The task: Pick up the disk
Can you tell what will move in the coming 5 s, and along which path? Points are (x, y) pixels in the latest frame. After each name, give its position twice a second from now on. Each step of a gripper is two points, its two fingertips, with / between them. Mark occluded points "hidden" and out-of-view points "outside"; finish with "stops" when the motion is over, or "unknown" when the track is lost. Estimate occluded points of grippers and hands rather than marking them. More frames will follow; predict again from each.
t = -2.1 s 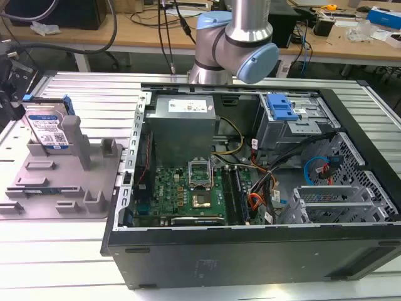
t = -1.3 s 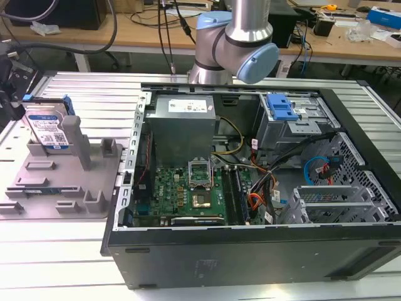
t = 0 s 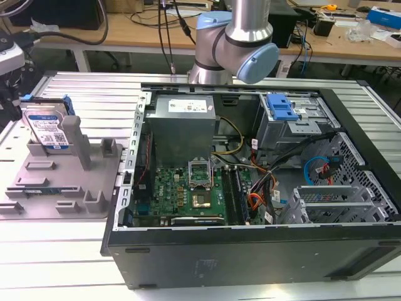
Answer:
black robot gripper: (14, 120)/(20, 117) (13, 121)/(21, 117) (12, 122)/(22, 117) (11, 123)/(23, 117) (10, 124)/(24, 115) (9, 126)/(25, 113) (8, 128)/(25, 111) (7, 130)/(26, 108) stops

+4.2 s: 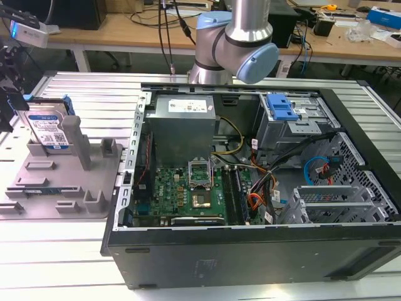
black robot gripper: (8, 131)/(24, 110) (8, 131)/(24, 110) (8, 131)/(24, 110) (9, 125)/(25, 106) (11, 116)/(27, 98) (10, 110)/(26, 93) (8, 106)/(24, 90) (10, 104)/(21, 91) (10, 104)/(21, 91) (11, 104)/(22, 91) (15, 106)/(26, 92)

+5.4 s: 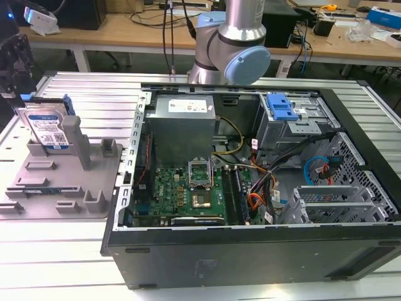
black robot gripper: (18, 107)/(29, 93) (19, 109)/(31, 95) (20, 111)/(32, 97) (21, 113)/(33, 99) (22, 114)/(34, 100) (24, 114)/(33, 102) (26, 115)/(31, 106) stops

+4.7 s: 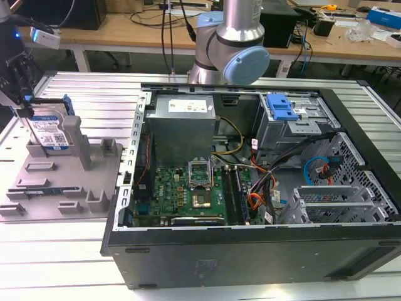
hard disk in blue caddy: (48, 127) (48, 127) (48, 126) (48, 126) (48, 126) (46, 123) (43, 117) (40, 109) (36, 101) (31, 91) (25, 78)
black robot gripper: (26, 117)/(32, 108) (26, 117)/(32, 108) (26, 117)/(32, 108) (26, 117)/(32, 108) (26, 117)/(32, 108) (25, 113)/(31, 105) (21, 106)/(27, 98) (17, 98)/(23, 89) (12, 89)/(18, 80) (6, 77)/(13, 68) (2, 61)/(5, 53)

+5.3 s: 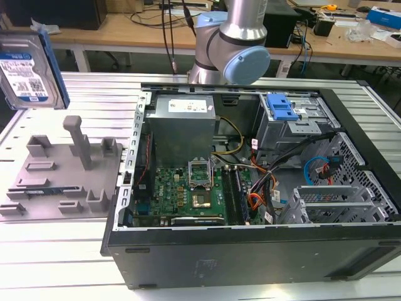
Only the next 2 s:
hard disk in blue caddy: (22, 70) (15, 52) (8, 37) stops
black robot gripper: (0, 52)/(1, 45) (0, 32)/(1, 25) (0, 15)/(0, 8) stops

